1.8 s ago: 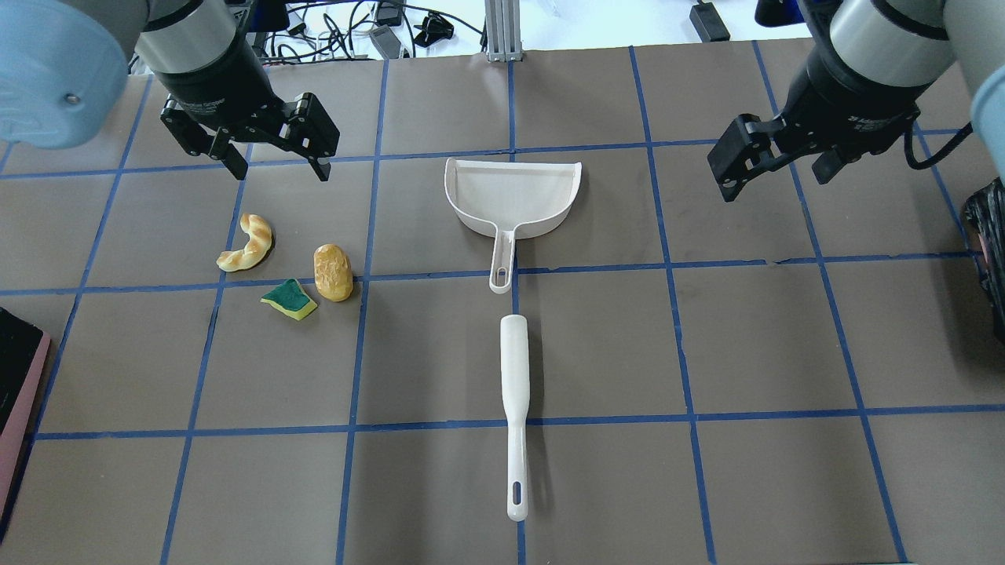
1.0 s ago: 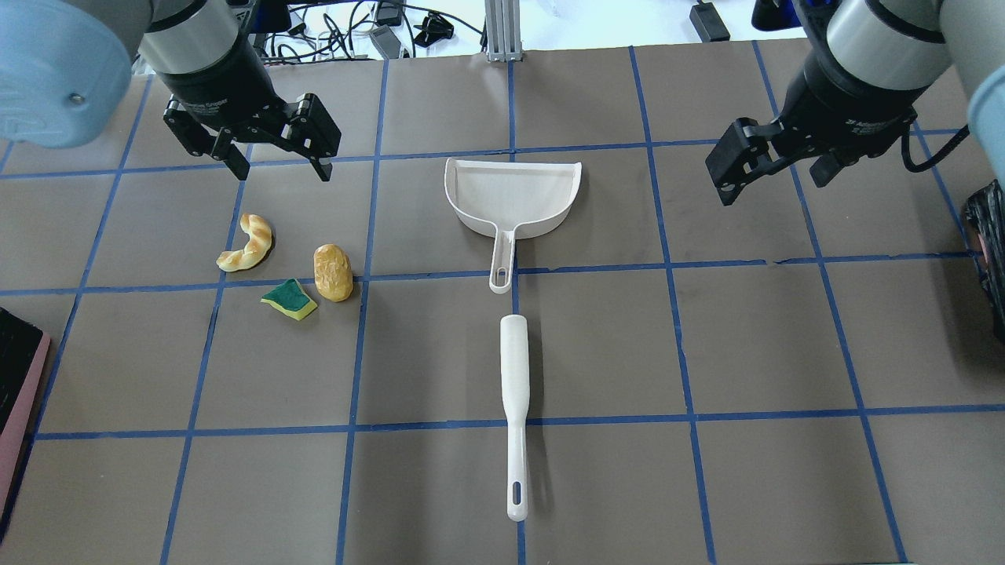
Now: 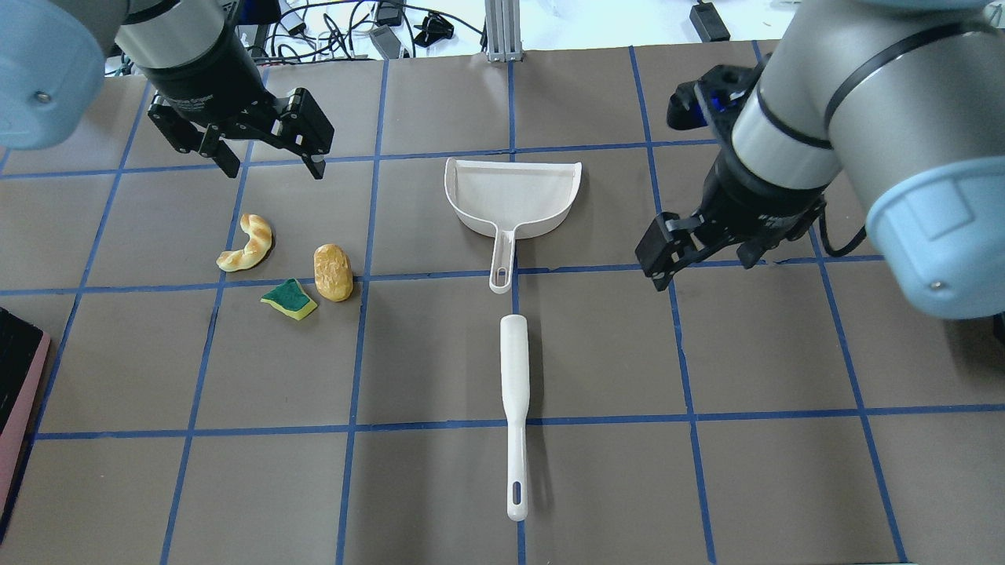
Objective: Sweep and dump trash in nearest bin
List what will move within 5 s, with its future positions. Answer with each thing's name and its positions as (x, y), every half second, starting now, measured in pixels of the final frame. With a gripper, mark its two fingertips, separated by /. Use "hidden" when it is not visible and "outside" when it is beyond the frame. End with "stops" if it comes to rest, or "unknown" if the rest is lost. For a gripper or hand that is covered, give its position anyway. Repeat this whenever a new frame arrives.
white dustpan: (512, 204) (512, 204) (512, 204) (512, 204) (512, 204) (512, 204) (506, 195) (494, 176) (483, 157) (393, 127) (244, 164)
white brush: (515, 408) (515, 408) (515, 408) (515, 408) (515, 408) (515, 408) (515, 406) (515, 401) (515, 397) (518, 366) (496, 326)
robot's left gripper: (243, 174)/(320, 175) (233, 183)/(312, 184) (253, 180)/(328, 178) (346, 174)/(414, 172) (437, 200)/(499, 200) (479, 248)/(537, 253) (490, 269)/(538, 274) (501, 274)/(522, 276) (463, 225)/(484, 228) (322, 174)/(341, 183) (137, 189)/(148, 203)
robot's right gripper: (656, 285)/(736, 266) (542, 383)/(615, 361) (498, 432)/(564, 413) (497, 469)/(560, 453) (496, 484)/(558, 473) (493, 491)/(550, 482) (501, 492)/(538, 487) (510, 491)/(530, 489) (513, 484)/(533, 483) (512, 448)/(533, 448) (485, 407)/(506, 410)

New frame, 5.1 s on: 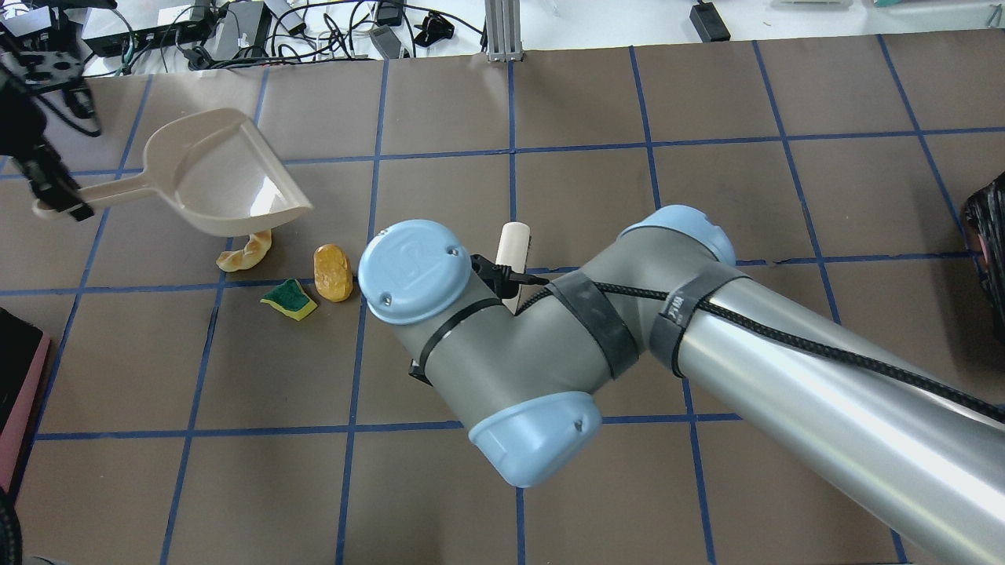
white dustpan: (207, 176) (143, 230) (126, 257) (139, 261) (154, 260) (162, 259) stops
white brush: (490, 317) hidden hidden hidden (273, 392) (272, 396) (268, 393) (263, 377) (253, 353) (241, 328) (227, 308)
curved croissant: (248, 245) (248, 245) (248, 245) (249, 245) (249, 245) (250, 245) (251, 245) (251, 245) (246, 240) (240, 235) (234, 229)
oval golden bread roll: (333, 272) hidden hidden hidden hidden hidden hidden hidden hidden hidden (276, 217)
green and yellow sponge: (289, 298) (289, 298) hidden hidden hidden hidden hidden hidden hidden hidden (212, 264)
robot's left gripper: (93, 201)/(101, 217) outside (10, 242)/(4, 261) (31, 247)/(24, 265) (57, 242)/(49, 259) (63, 242)/(56, 259) stops
robot's right gripper: (475, 396)/(495, 399) (410, 373)/(428, 379) (343, 378)/(360, 385) (293, 391)/(308, 401) (247, 416)/(260, 427) (230, 429)/(243, 441) (233, 429)/(246, 440) (231, 410)/(245, 419) (231, 388)/(246, 396) (218, 384)/(235, 389) (212, 375)/(231, 374)

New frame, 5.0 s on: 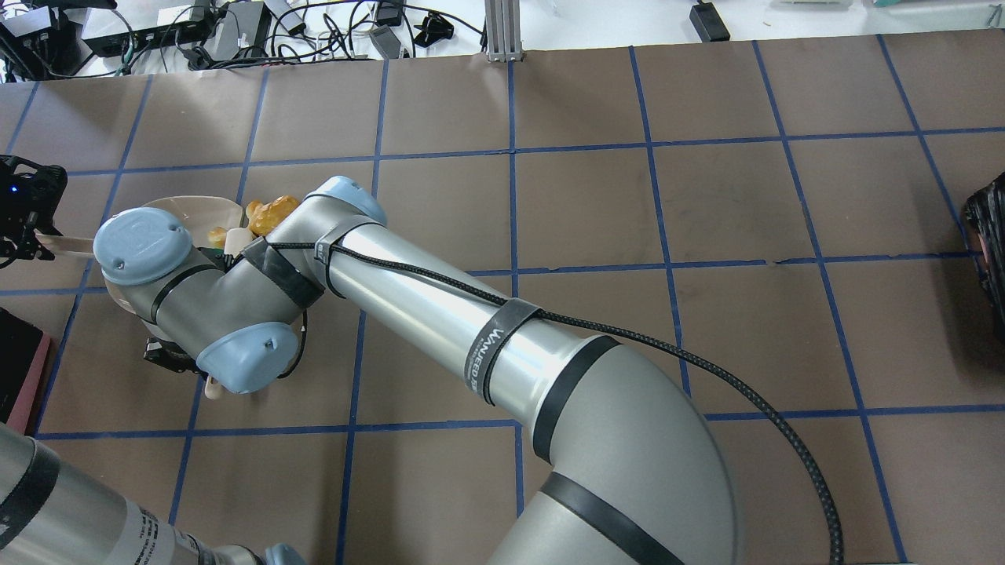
white brush: (228, 308) (208, 305) (209, 296) (284, 236) (299, 222) (311, 209) (290, 235) (255, 274) (205, 285) (191, 290) (210, 278)
curved croissant: (234, 229) (234, 227) (234, 224) (234, 224) (234, 224) (234, 224) (231, 227) hidden hidden (163, 253) (164, 252)
oval golden bread roll: (276, 217) (275, 218) (273, 218) hidden hidden (273, 218) hidden hidden (225, 218) (169, 267) (177, 263)
green and yellow sponge: (212, 264) hidden hidden (182, 275) (183, 275) (185, 275) (185, 275) (185, 275) hidden (149, 293) (151, 293)
robot's right gripper: (212, 375)/(231, 374) (206, 374)/(225, 369) (215, 347)/(236, 346) (267, 299)/(286, 303) (313, 265)/(331, 268) (315, 264)/(332, 265) (286, 304)/(304, 304) (232, 337)/(250, 339) (184, 348)/(204, 349) (206, 358)/(225, 352) (227, 341)/(247, 336)

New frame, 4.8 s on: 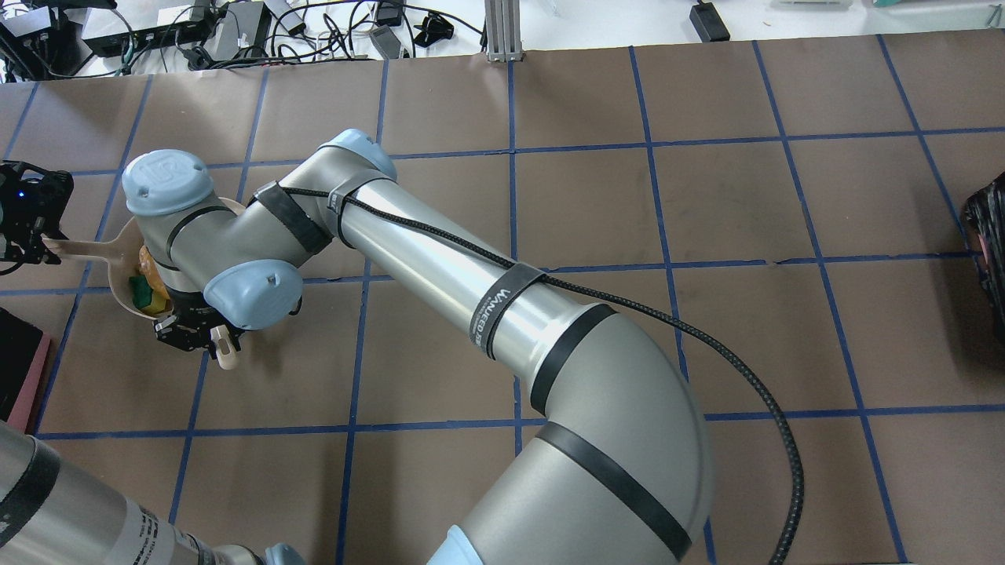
white dustpan: (166, 261) (166, 261) (166, 261) (168, 262) (187, 265) (212, 258) (236, 246) (261, 233) (263, 182) (260, 122) (215, 103)
white brush: (198, 286) (238, 263) (246, 257) (272, 232) (358, 217) (424, 247) (464, 300) (503, 354) (510, 369) (509, 374) (509, 377)
curved croissant: (163, 253) (165, 251) (165, 251) (167, 253) (185, 255) (210, 249) (233, 238) (256, 227) (257, 179) (252, 122) (205, 108)
oval golden bread roll: (165, 268) (203, 251) (207, 249) (211, 249) (231, 250) (256, 242) (280, 227) (305, 212) (304, 154) (297, 86) (248, 64)
green and yellow sponge: (149, 293) (155, 291) (154, 290) (157, 292) (176, 294) (201, 289) (226, 277) (251, 266) (256, 217) (256, 160) (212, 142)
robot's left gripper: (71, 247)/(64, 264) (71, 246)/(64, 264) (71, 246)/(64, 263) (70, 246)/(62, 263) (91, 247)/(83, 264) (118, 246)/(112, 264) (140, 240)/(134, 258) (158, 233)/(154, 251) (183, 194)/(182, 212) (164, 147)/(165, 166) (82, 139)/(84, 157)
robot's right gripper: (217, 352)/(236, 345) (250, 331)/(269, 327) (255, 329)/(275, 326) (269, 311)/(288, 309) (361, 272)/(381, 272) (447, 338)/(467, 338) (492, 404)/(512, 404) (505, 439)/(525, 438) (505, 451)/(524, 449) stops

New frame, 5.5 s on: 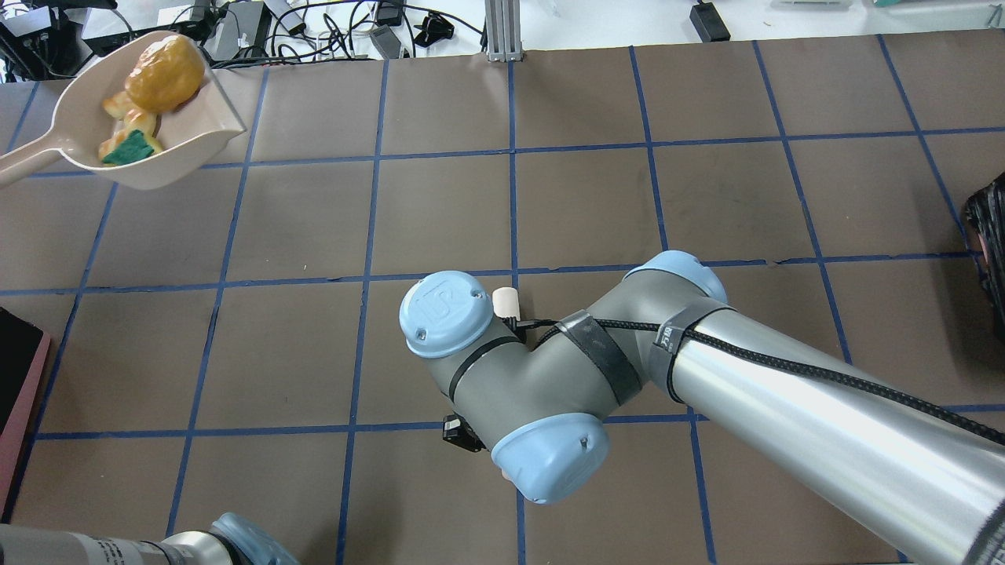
white dustpan: (135, 115) (34, 203) (4, 264) hidden hidden hidden hidden hidden hidden hidden hidden
curved croissant: (126, 124) (22, 209) hidden hidden hidden hidden hidden hidden hidden hidden hidden
oval golden bread roll: (165, 74) (58, 162) hidden hidden hidden hidden hidden hidden hidden hidden hidden
green and yellow sponge: (132, 151) (25, 239) hidden hidden hidden hidden hidden hidden hidden hidden hidden
robot's right gripper: (504, 455)/(523, 454) (501, 454)/(520, 453) (494, 440)/(514, 440) (499, 443)/(519, 442) (502, 448)/(522, 447) (506, 454)/(525, 453) (506, 454)/(525, 453) (506, 453)/(525, 451) (503, 453)/(529, 450) (495, 442)/(538, 438) (487, 346)/(542, 340)

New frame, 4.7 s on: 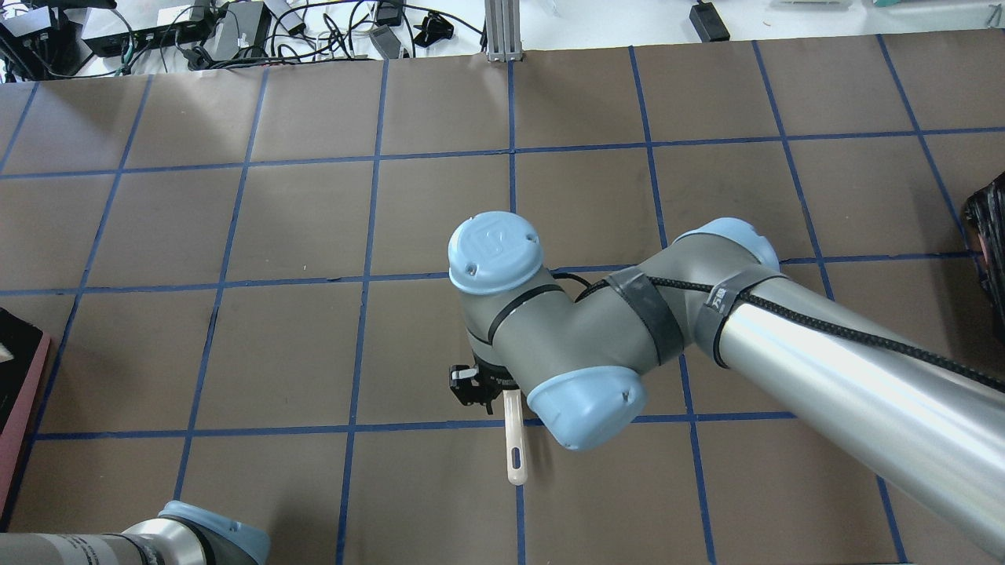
white dustpan: hidden (6, 251) (149, 166) (319, 133) (411, 136) (471, 143) (501, 156) (522, 172) (525, 177) (521, 182) (509, 191)
robot's left gripper: outside outside (37, 145)/(53, 152) (224, 132)/(245, 136) (342, 145)/(364, 146) (414, 157)/(437, 158) (457, 172)/(479, 173) (488, 193)/(510, 194) (498, 205)/(520, 206) (494, 227)/(516, 226) (498, 246)/(520, 244)
robot's right gripper: (492, 409)/(539, 404) (498, 297)/(557, 289) (602, 205)/(673, 195) (663, 176)/(744, 163) stops

